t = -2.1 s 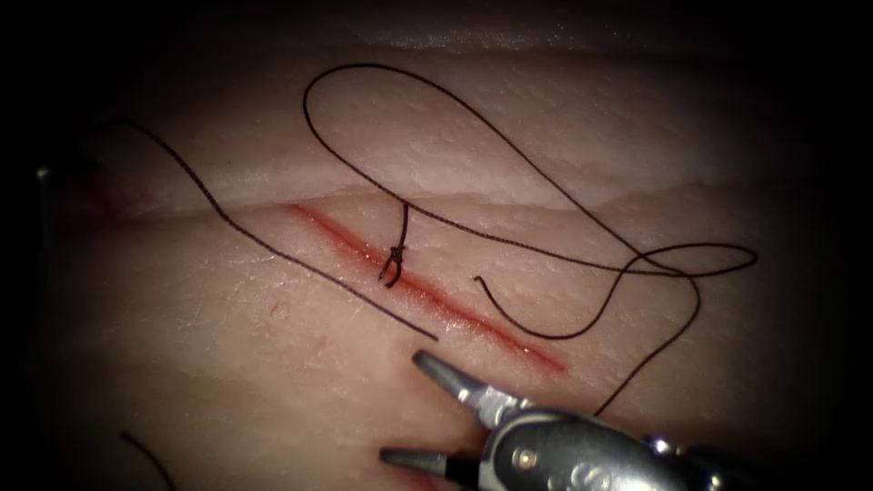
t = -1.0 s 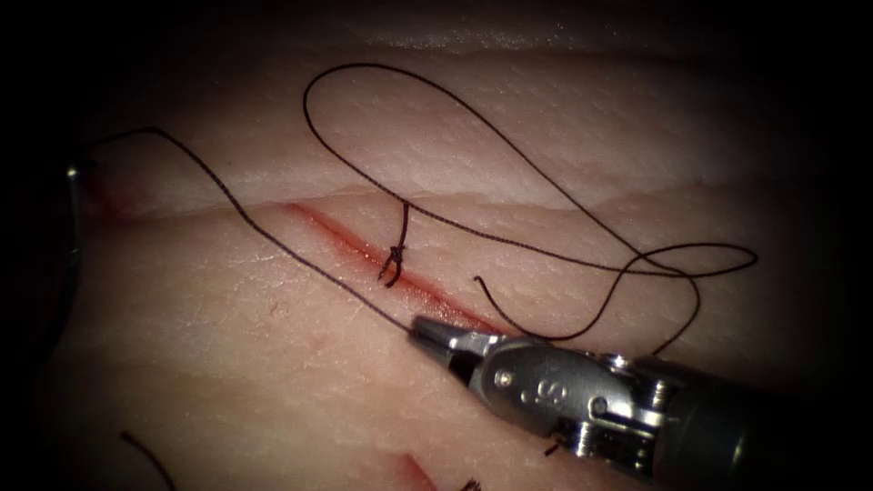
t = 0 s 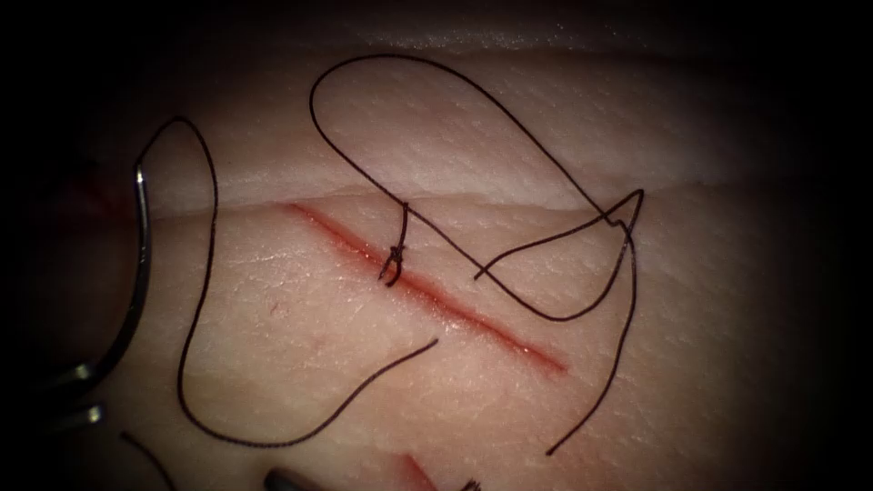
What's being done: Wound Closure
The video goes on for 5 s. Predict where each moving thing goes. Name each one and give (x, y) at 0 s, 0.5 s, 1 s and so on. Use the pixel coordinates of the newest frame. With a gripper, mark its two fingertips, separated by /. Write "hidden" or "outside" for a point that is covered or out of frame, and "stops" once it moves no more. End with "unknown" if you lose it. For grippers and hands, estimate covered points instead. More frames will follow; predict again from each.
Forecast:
black suture thread: (420, 266) (420, 266) (420, 266) (398, 270) (369, 289) (363, 293) (363, 293) (360, 300) (368, 311) stops
curved suture needle: (135, 281) (138, 278) (138, 278) (138, 278) (138, 278) (143, 279) (149, 281) (149, 281) (149, 281) (155, 283) (161, 286)
left gripper: (91, 370)/(102, 412) (94, 363)/(105, 405) (94, 364)/(106, 406) (96, 367)/(108, 408) (96, 367)/(107, 409) (102, 368)/(113, 410) (109, 370)/(121, 411) (109, 370)/(121, 411) (111, 371)/(123, 411) (117, 373)/(128, 414) (123, 376)/(134, 417)
right gripper: (267, 476)/(245, 489) (449, 356)/(416, 458) (428, 295)/(402, 375) (397, 405)/(393, 419) outside outside (427, 311)/(405, 391) (387, 449)/(385, 462) outside outside (532, 299)/(503, 396)

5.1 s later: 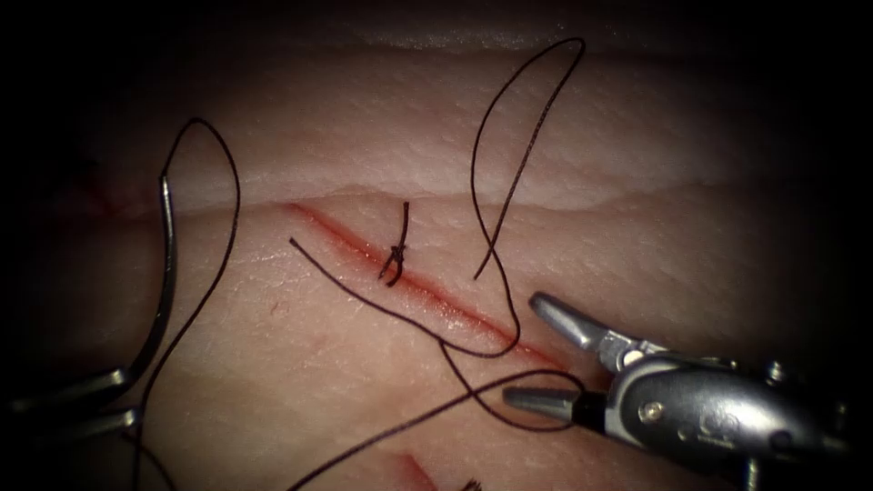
black suture thread: (375, 314) (375, 319) (375, 316) (375, 314) (375, 314) (375, 314) (375, 314) (375, 314) (375, 314) (372, 318) (358, 328)
right gripper: (532, 299)/(503, 396) (529, 411)/(502, 489) (552, 402)/(527, 489) (524, 445)/(521, 458) outside (587, 413)/(585, 428) (555, 376)/(549, 415) (523, 340)/(513, 401) (491, 303)/(477, 387) (441, 365)/(432, 422) (400, 441)/(398, 457)

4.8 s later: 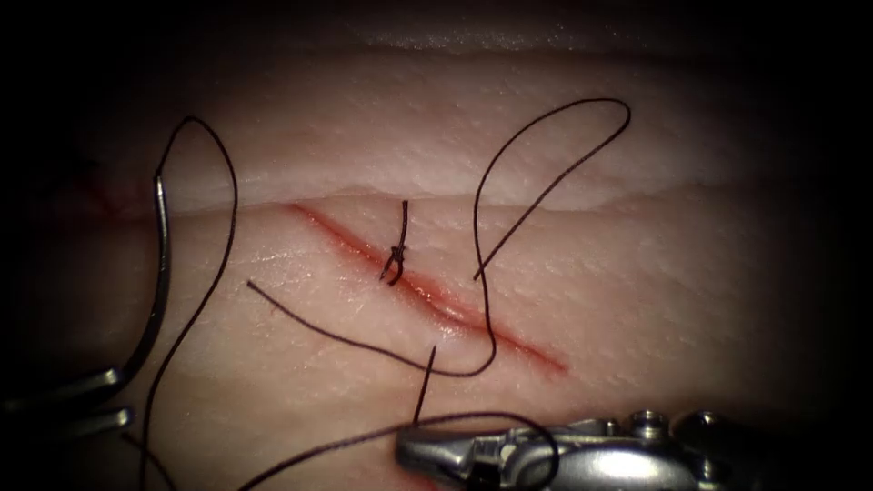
black suture thread: (368, 325) (344, 333) (344, 333) (344, 333) (344, 333) (334, 336) (324, 338) (314, 341) stops
right gripper: (400, 441)/(398, 457) outside (377, 462)/(374, 479) (428, 346)/(419, 432) (397, 366)/(394, 381) (400, 377)/(396, 417) (402, 388)/(397, 454) (405, 400)/(398, 489) (399, 396)/(394, 453) (393, 392)/(390, 414) outside

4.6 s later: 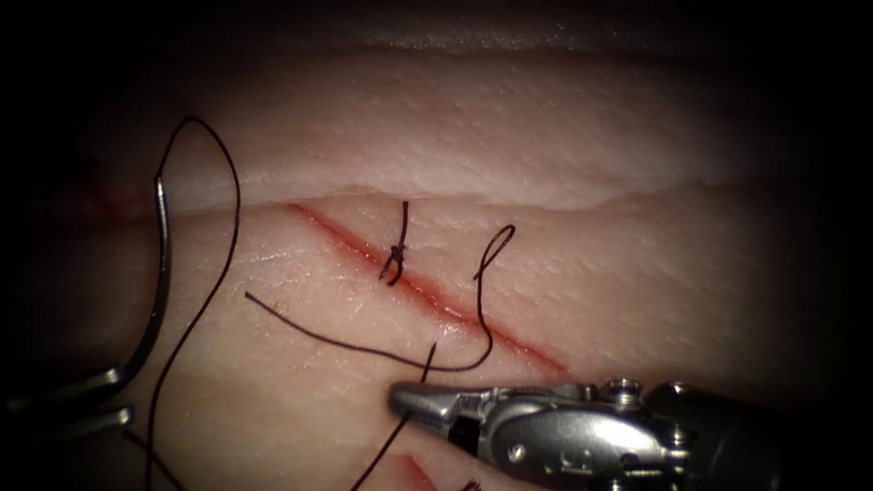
black suture thread: (314, 341) (314, 336) (314, 333) (314, 333) (314, 333) (314, 333) (305, 326) (294, 334) stops
curved suture needle: (160, 286) (160, 286) (160, 286) (159, 286) (156, 284) (160, 287) (165, 291) (167, 293) (175, 297) (180, 301) (181, 302)
left gripper: (120, 375)/(132, 415) (120, 375)/(132, 415) (121, 375)/(133, 415) (121, 374)/(133, 413) (119, 370)/(130, 409) (122, 376)/(134, 415) (128, 380)/(141, 418) (130, 381)/(143, 421) (142, 386)/(154, 426) (149, 389)/(162, 429) (150, 391)/(163, 430)
right gripper: (391, 391)/(389, 406) outside outside outside (457, 319)/(447, 404) (420, 340)/(416, 392) (387, 416)/(385, 437) (371, 456)/(367, 477) (502, 400)/(479, 467) (568, 326)/(543, 396) (525, 278)/(518, 304)

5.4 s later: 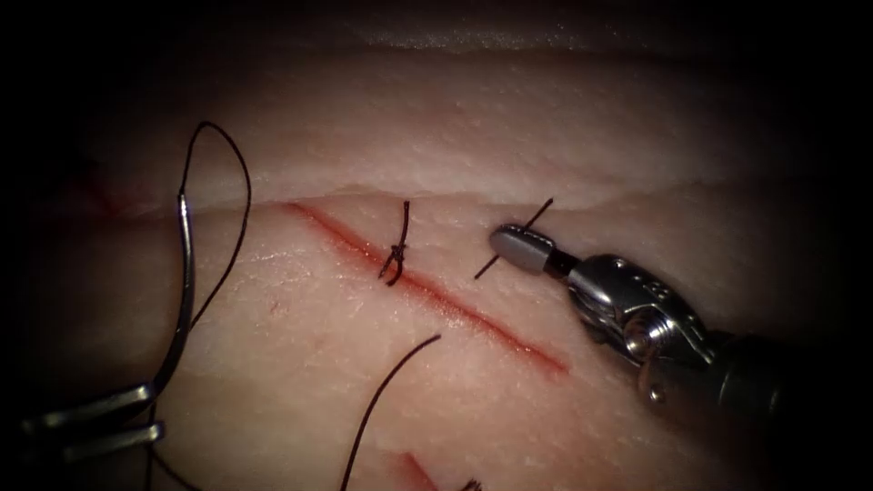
black suture thread: (292, 338) (292, 337) (284, 330) (270, 321) stops
curved suture needle: (181, 303) (177, 296) (160, 262) (129, 257) (114, 265) stops
left gripper: (151, 391)/(164, 431) (147, 385)/(157, 424) (130, 341)/(139, 378) (101, 323)/(111, 368) (45, 317)/(47, 361) (33, 334)/(26, 391) (186, 344)/(184, 437) (331, 377)/(330, 454) (371, 426)/(357, 471) (374, 442)/(352, 489) (378, 438)/(361, 475)
right gripper: (491, 240)/(498, 230) (491, 222)/(498, 211) (483, 240)/(532, 181) (507, 254)/(555, 194) (573, 301)/(617, 236) (591, 329)/(635, 260) (599, 341)/(645, 266) (597, 352)/(646, 273) (587, 364)/(636, 284) (583, 371)/(631, 291) (574, 378)/(622, 298)

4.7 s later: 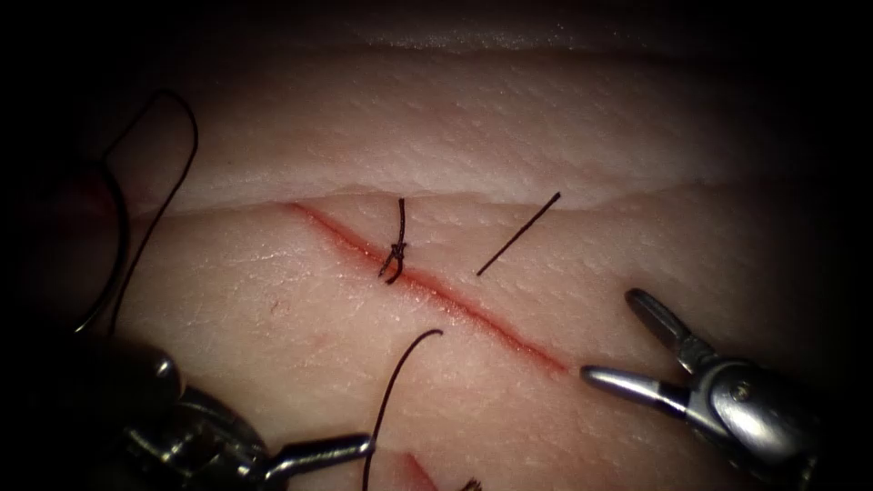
black suture thread: (265, 319) (263, 318) (262, 318) (262, 318) (262, 318) (264, 315) (270, 311) stops
left gripper: (372, 443)/(349, 489) (381, 434)/(370, 464) (389, 424)/(386, 438) (391, 407)/(388, 421) (393, 391)/(390, 404) (398, 383)/(378, 465) (401, 387)/(379, 488) (383, 397)/(363, 489) (391, 435)/(385, 484) (412, 416)/(397, 489) (398, 431)/(395, 457)
right gripper: (581, 372)/(629, 293) (569, 382)/(617, 302) (542, 386)/(586, 310) (453, 368)/(479, 319) (364, 350)/(372, 328) (377, 332)/(382, 317) (405, 303)/(409, 289) (421, 280)/(426, 266) (426, 256)/(430, 244) (419, 261)/(423, 248) (419, 265)/(423, 253)

